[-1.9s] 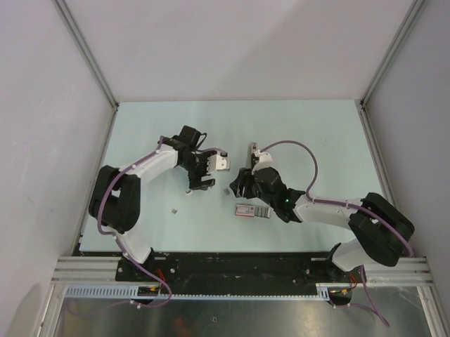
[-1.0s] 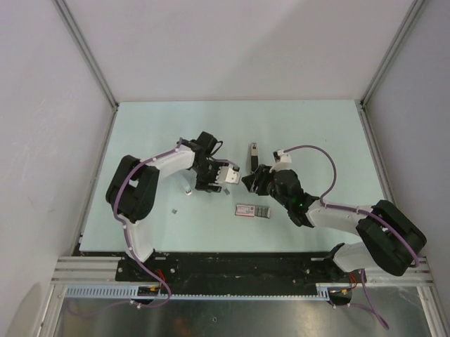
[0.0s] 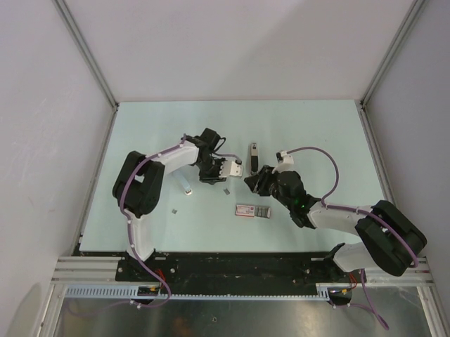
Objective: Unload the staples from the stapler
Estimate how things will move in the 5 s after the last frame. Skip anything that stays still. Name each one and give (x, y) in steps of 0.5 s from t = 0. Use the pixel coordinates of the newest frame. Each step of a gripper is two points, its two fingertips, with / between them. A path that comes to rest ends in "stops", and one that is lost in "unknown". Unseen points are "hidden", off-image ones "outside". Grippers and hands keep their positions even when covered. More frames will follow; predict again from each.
small gray staple strip: hidden hidden hidden hidden (219, 149) (231, 149) (235, 153) (235, 154) (234, 154) (238, 158) hidden
robot's left gripper: (215, 178)/(214, 184) (215, 177)/(214, 184) (214, 181)/(214, 183) (216, 181)/(216, 182) (223, 135)/(223, 136) (237, 144)/(237, 145) (239, 148)/(238, 149) (240, 150)/(240, 151) (239, 150)/(239, 151) (237, 143)/(239, 152) (241, 174)/(246, 184)
robot's right gripper: (246, 178)/(252, 179) (246, 178)/(251, 178) (246, 178)/(251, 178) (245, 177)/(250, 178) (246, 167)/(259, 164) (240, 160)/(246, 155) (236, 157)/(240, 152) (232, 154)/(234, 151) (231, 154)/(232, 153) (236, 166)/(237, 166) (267, 186)/(269, 186)

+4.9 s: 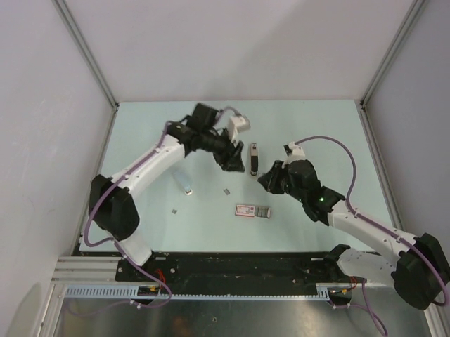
robot's left gripper: (239, 160)/(245, 170) (240, 181)/(244, 191) (245, 181)/(249, 191) (248, 190)/(251, 199) (247, 196)/(250, 206) (240, 183)/(246, 200) (202, 138)/(218, 156) (198, 154)/(214, 171) stops
robot's right gripper: (259, 179)/(261, 179) (268, 205)/(271, 205) (275, 208)/(277, 208) (279, 209)/(281, 210) (280, 209)/(282, 210) (271, 212)/(273, 212) (253, 214)/(255, 213) (254, 216)/(257, 216) (256, 217)/(259, 217) stops

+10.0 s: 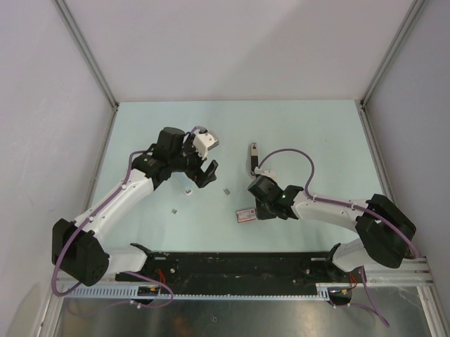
robot's left gripper: (202, 159)/(216, 177) (202, 159)/(216, 177) (202, 159)/(216, 177) (202, 159)/(216, 177) (202, 159)/(216, 178) (202, 160)/(216, 178) (202, 160)/(216, 178) (202, 160)/(215, 179) (210, 171)/(216, 192) (225, 175)/(220, 196) (234, 174)/(227, 194)
robot's right gripper: (259, 215)/(261, 215) (259, 216)/(261, 215) (258, 216)/(263, 215) (262, 212)/(262, 212) (262, 220)/(262, 220) (263, 220)/(263, 220) (261, 218)/(261, 218) (259, 217)/(259, 217) (251, 209)/(260, 208) (256, 207)/(264, 206) (259, 207)/(266, 207)

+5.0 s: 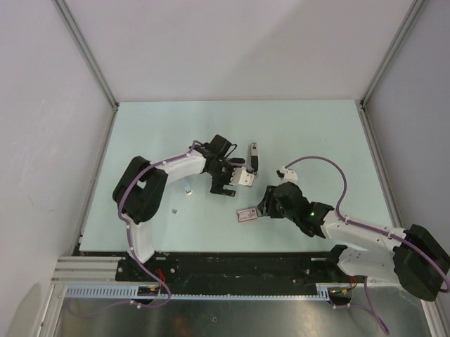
small gray staple strip: hidden hidden hidden hidden hidden hidden hidden hidden (229, 136) (228, 145) (229, 148)
robot's left gripper: (234, 174)/(228, 194) (235, 174)/(230, 194) (234, 174)/(231, 193) (233, 176)/(231, 194) (233, 184)/(230, 195) (232, 188)/(230, 195) (231, 192)/(230, 194) (234, 177)/(234, 177) (232, 129)/(232, 129) (233, 140)/(233, 140) (232, 144)/(232, 144)
robot's right gripper: (258, 206)/(266, 207) (258, 206)/(265, 206) (259, 206)/(264, 206) (259, 206)/(264, 206) (259, 206)/(264, 206) (259, 206)/(264, 206) (259, 206)/(264, 206) (260, 197)/(266, 197) (242, 171)/(255, 164) (230, 155)/(240, 144) (225, 150)/(231, 143)

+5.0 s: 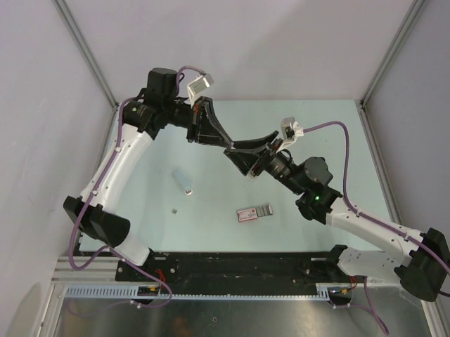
small gray staple strip: (229, 148) (229, 148) (229, 151) (231, 162) hidden hidden hidden hidden hidden hidden hidden
robot's left gripper: (232, 145)/(232, 145) (232, 145)/(232, 145) (234, 142)/(230, 148) (228, 129)/(233, 141) (209, 153)/(219, 166) (208, 155)/(217, 168) stops
robot's right gripper: (225, 150)/(231, 143) (225, 148)/(226, 147) (225, 148)/(225, 148) (234, 172)/(234, 172) (253, 208)/(253, 208) (259, 210)/(259, 210) (263, 211)/(263, 211) stops

